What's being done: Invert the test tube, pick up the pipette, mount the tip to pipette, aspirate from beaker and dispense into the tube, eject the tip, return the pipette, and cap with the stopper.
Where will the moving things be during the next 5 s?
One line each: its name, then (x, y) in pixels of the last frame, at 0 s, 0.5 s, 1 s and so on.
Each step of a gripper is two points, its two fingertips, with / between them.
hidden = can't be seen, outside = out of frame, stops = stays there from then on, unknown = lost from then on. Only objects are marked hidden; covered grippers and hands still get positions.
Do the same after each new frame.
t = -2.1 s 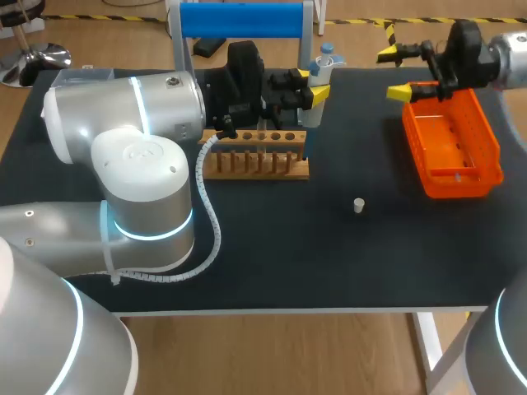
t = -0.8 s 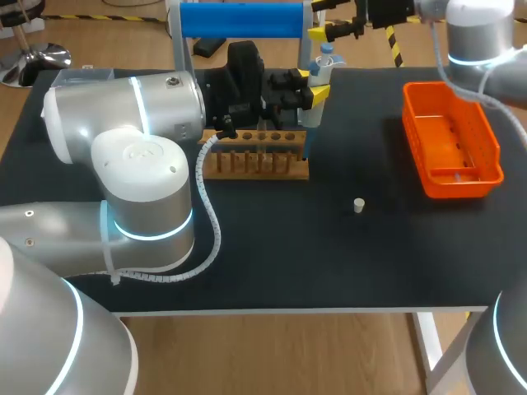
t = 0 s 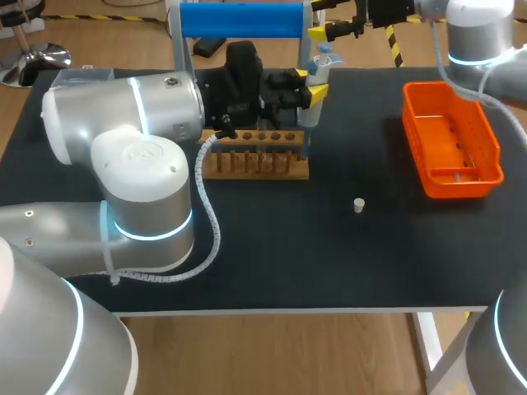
white and blue pipette: (314, 96) (255, 80) (235, 68) (215, 56) (200, 42) (202, 40) (205, 39) (210, 39) (212, 37) (215, 35) hidden
robot's left gripper: (319, 77)/(326, 86) (260, 62)/(269, 69) (214, 41)/(223, 48) (196, 29)/(206, 34) (200, 24)/(210, 27) (197, 14)/(208, 17) (197, 10)/(208, 12) (195, 9)/(206, 11) (193, 11)/(204, 12) (195, 14)/(206, 16) (195, 20)/(206, 21)

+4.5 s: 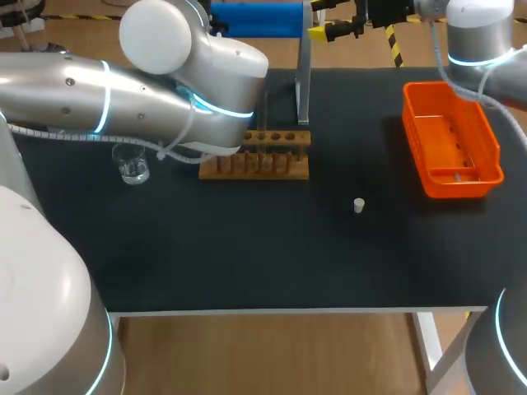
robot's left gripper: (195, 14)/(206, 16) (195, 20)/(206, 21) (195, 22)/(206, 24) (195, 12)/(206, 14) (195, 10)/(206, 12) (196, 13)/(207, 15) (199, 17)/(209, 19) (198, 21)/(208, 23) (188, 22)/(220, 27) (186, 15)/(225, 20) (199, 6)/(238, 15)

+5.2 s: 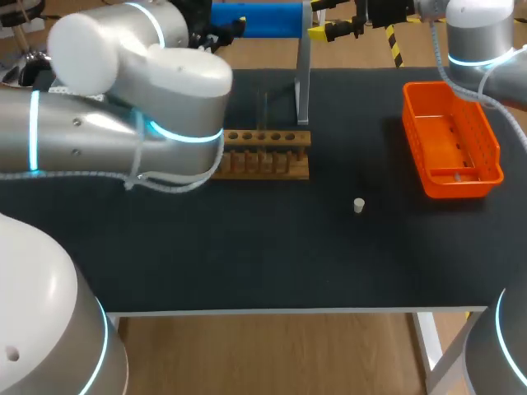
robot's left gripper: (203, 6)/(241, 20) (217, 35)/(247, 59) (236, 48)/(257, 74) (248, 69)/(260, 94) (248, 73)/(263, 100) (248, 74)/(263, 101) (249, 76)/(263, 103) (255, 84)/(266, 111) (262, 88)/(270, 115) (270, 91)/(277, 118) (272, 94)/(279, 122)

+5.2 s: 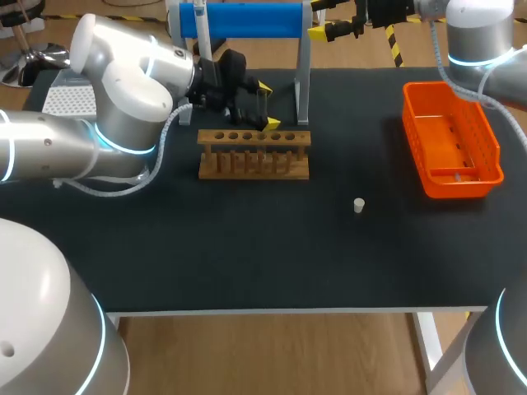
robot's right gripper: (306, 33)/(308, 8) (306, 33)/(308, 8) (306, 33)/(308, 8) (306, 33)/(308, 8) (314, 35)/(314, 9) (389, 70)/(387, 45) (410, 130)/(407, 103) (411, 138)/(410, 110) (410, 149)/(409, 120) (403, 185)/(404, 155) (398, 207)/(402, 176)

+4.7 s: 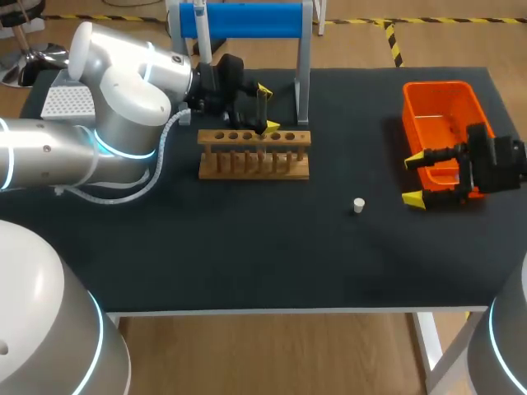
robot's right gripper: (400, 197)/(402, 166) (391, 216)/(395, 185) (376, 224)/(382, 194) (365, 225)/(372, 196) (361, 223)/(368, 195) (359, 216)/(363, 202) (356, 216)/(361, 199) (355, 214)/(359, 199) (353, 212)/(357, 198) stops

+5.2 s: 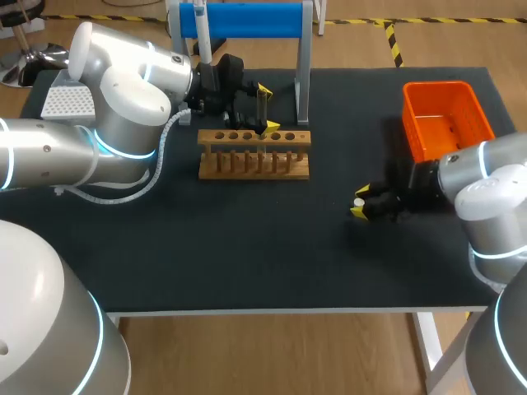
small white stopper: (359, 205) (359, 205) (358, 204) (354, 177) (347, 116) (354, 108) (338, 103) (305, 88) (291, 83) stops
robot's right gripper: (350, 212)/(355, 199) (351, 211)/(355, 200) (352, 209)/(354, 203) (348, 192)/(349, 186) (340, 116)/(341, 110) (349, 111)/(350, 105) (330, 105)/(331, 99) (295, 89)/(295, 84) (285, 85)/(286, 79) stops

